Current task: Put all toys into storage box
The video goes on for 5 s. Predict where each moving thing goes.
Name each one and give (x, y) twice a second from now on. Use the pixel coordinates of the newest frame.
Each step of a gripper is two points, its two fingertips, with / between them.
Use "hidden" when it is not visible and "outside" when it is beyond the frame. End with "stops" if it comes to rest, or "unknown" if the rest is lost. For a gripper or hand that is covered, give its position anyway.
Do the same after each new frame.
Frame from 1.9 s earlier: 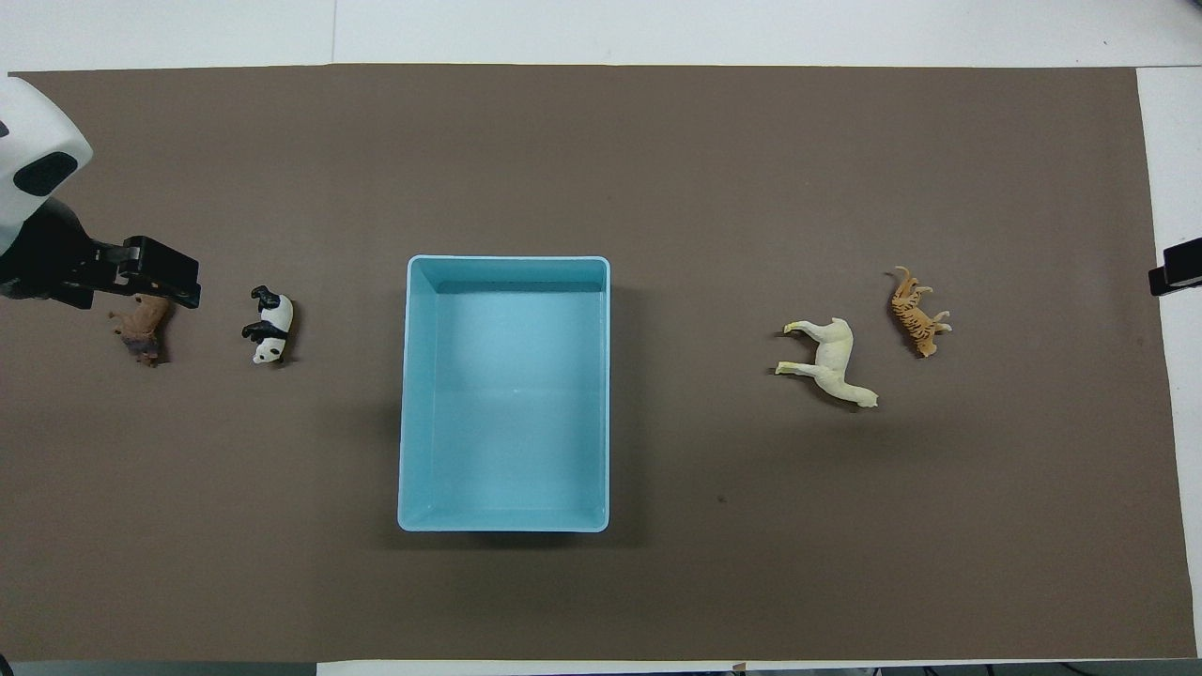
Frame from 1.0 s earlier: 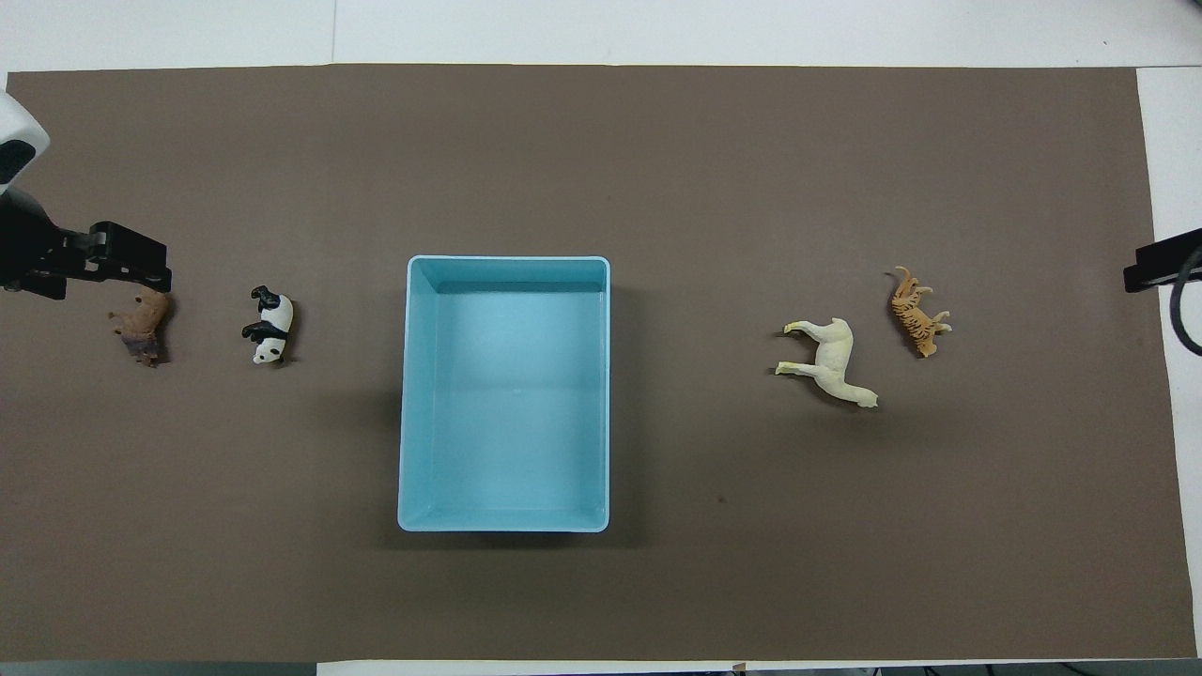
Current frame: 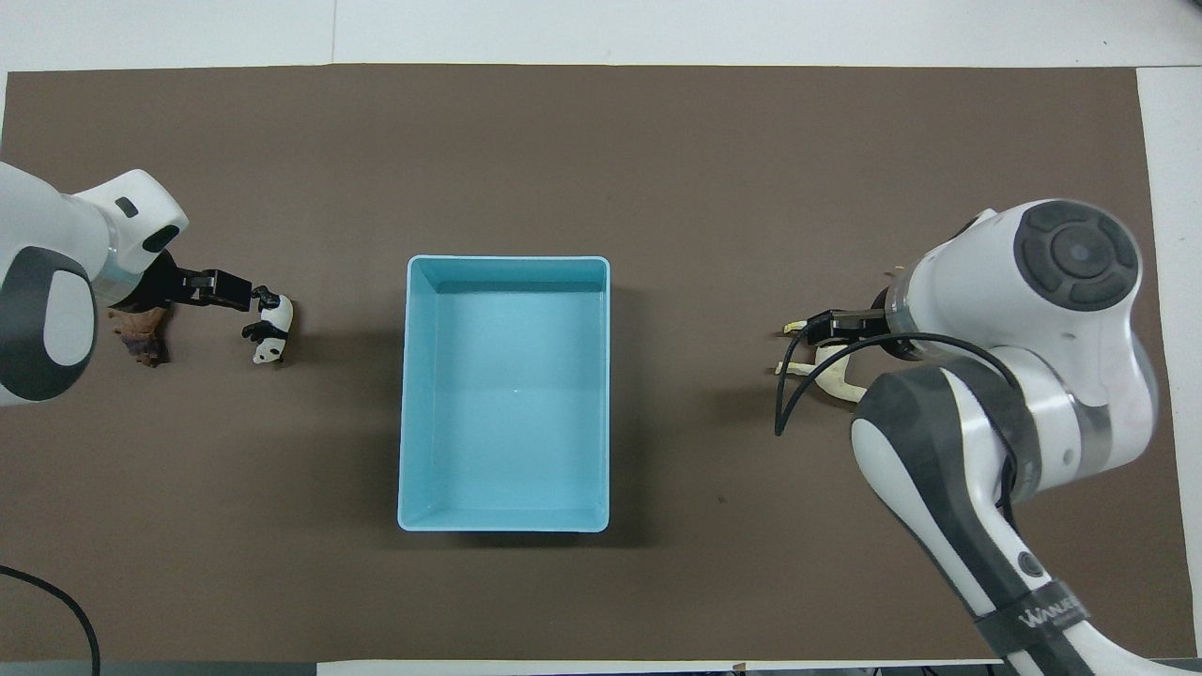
black and white toy panda: (270, 325) (270, 325) (270, 325) (281, 325) (386, 323) (475, 347) (539, 371) (573, 385) hidden (573, 385) (573, 385)
cream toy horse: (830, 361) (830, 361) (830, 361) (830, 360) (829, 359) (828, 359) (751, 331) (687, 308) hidden (524, 381) (524, 381)
robot's left gripper: (263, 316)/(192, 312) (294, 332)/(228, 326) (298, 330)/(235, 325) (285, 328)/(246, 327) (371, 315)/(325, 327) (509, 355)/(456, 375) (355, 323)/(272, 341) (135, 315)/(51, 306) (138, 307)/(63, 291) (138, 315)/(66, 300) (154, 330)/(86, 316)
robot's right gripper: (884, 351)/(811, 351) (876, 350)/(807, 352) (881, 349)/(814, 349) (879, 352)/(813, 351) (858, 355)/(798, 357) (837, 355)/(810, 356) (842, 318)/(810, 319) (604, 340)/(567, 340) (536, 379)/(488, 377) (622, 327)/(543, 316) (877, 225)/(803, 232)

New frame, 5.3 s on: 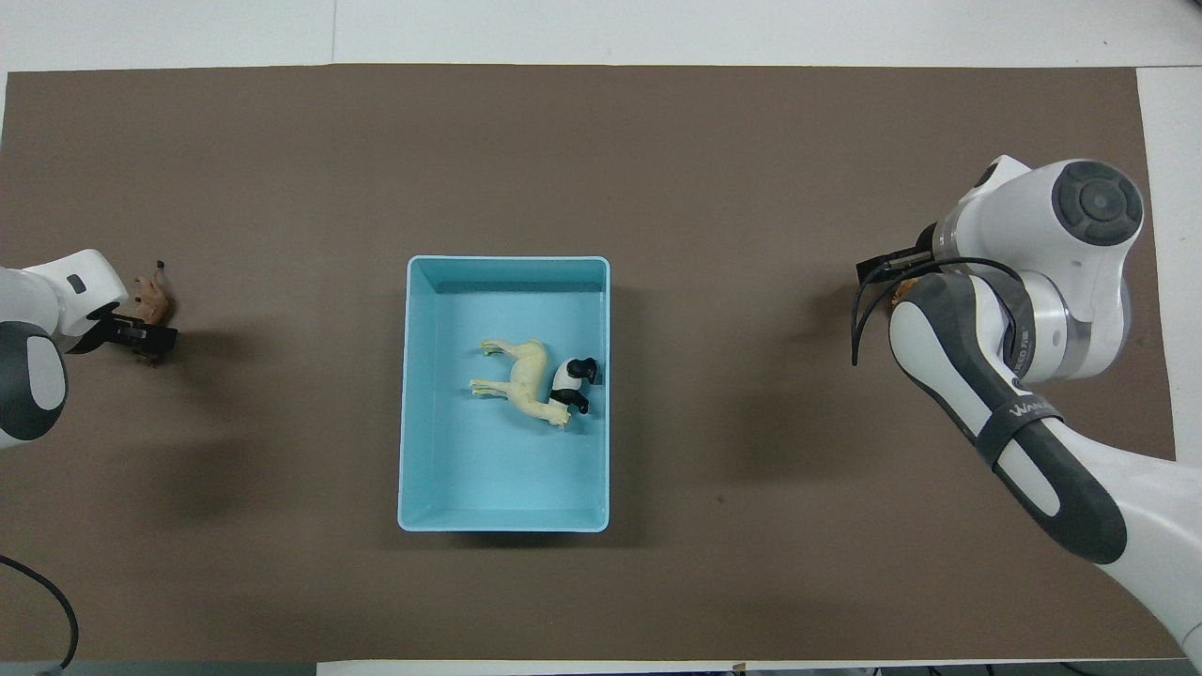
brown toy lion: (145, 325) (143, 321) (192, 308) (377, 337) (445, 370) stops
orange toy tiger: (917, 315) (917, 315) (917, 315) (920, 310) (903, 275) (729, 303) hidden (556, 368) stops
robot's left gripper: (156, 330)/(90, 318) (148, 324)/(101, 317) (208, 307)/(153, 311) (458, 338)/(409, 359) (455, 333)/(382, 368) (226, 329)/(128, 343) (200, 318)/(104, 324) (181, 327)/(83, 331) (202, 321)/(104, 320) (200, 309)/(100, 308) (231, 275)/(132, 269)
robot's right gripper: (931, 260)/(866, 272) (947, 291)/(884, 306) (928, 302)/(880, 313) (912, 305)/(889, 311) (905, 267)/(877, 273) (638, 330)/(607, 331) (537, 379)/(509, 380) (573, 350)/(496, 340) (867, 188)/(781, 181) (1147, 221)/(1050, 221) outside/(1115, 302)

